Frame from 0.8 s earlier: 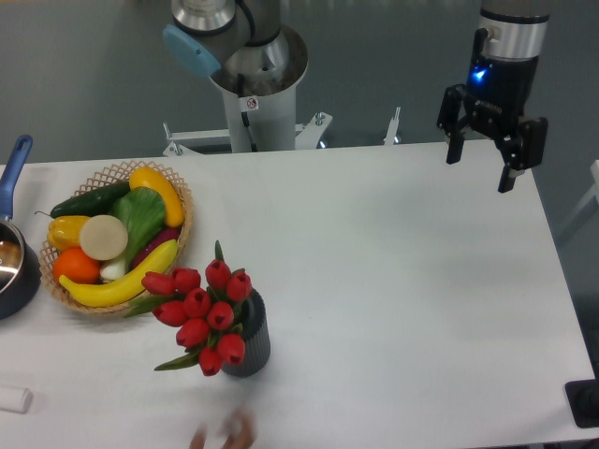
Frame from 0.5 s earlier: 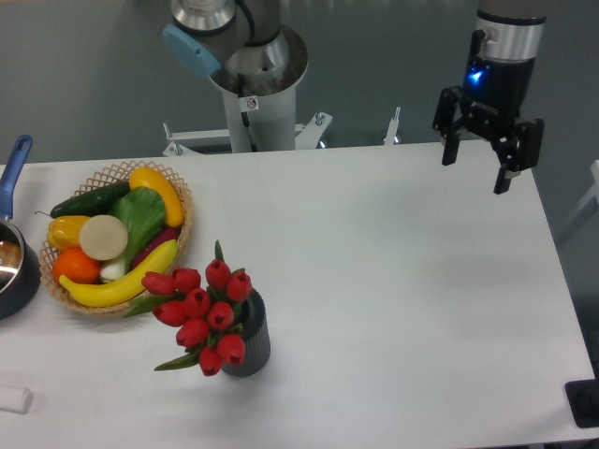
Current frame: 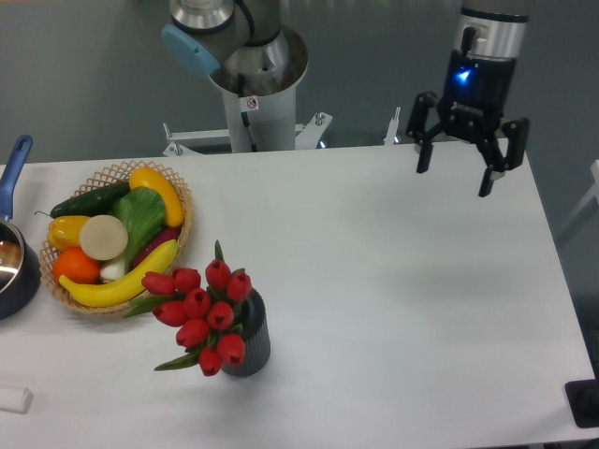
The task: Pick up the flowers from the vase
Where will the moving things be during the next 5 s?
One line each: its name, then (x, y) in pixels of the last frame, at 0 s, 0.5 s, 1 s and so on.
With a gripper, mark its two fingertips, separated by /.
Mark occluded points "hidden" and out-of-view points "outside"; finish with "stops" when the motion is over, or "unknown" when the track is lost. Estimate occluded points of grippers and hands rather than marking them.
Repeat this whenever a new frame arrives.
gripper: (480, 195)/(422, 174) (426, 223)/(365, 202) (367, 246)/(311, 219) (328, 267)/(276, 233) (302, 288)/(255, 251) (278, 311)/(238, 270) (259, 320)/(221, 278) (241, 324)/(204, 281) (236, 328)/(199, 285) (223, 322)/(203, 298) (223, 318)/(203, 296)

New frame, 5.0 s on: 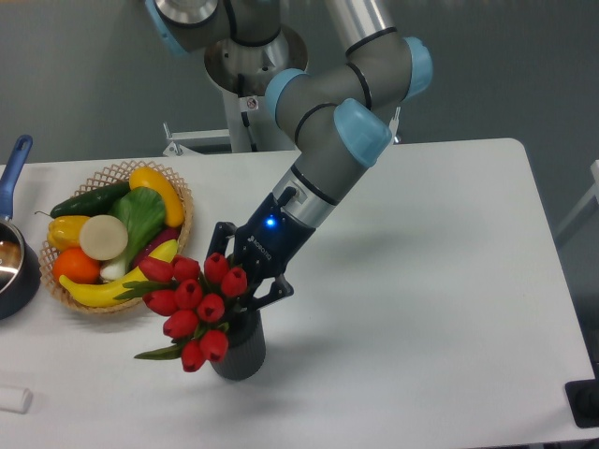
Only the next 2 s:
red tulip bouquet: (195, 308) (208, 288) (224, 267) (253, 237) (300, 208)
gripper: (223, 318)/(203, 296) (231, 308)/(210, 286) (238, 287)/(215, 264) (257, 266)/(233, 242) (293, 236)/(267, 211)

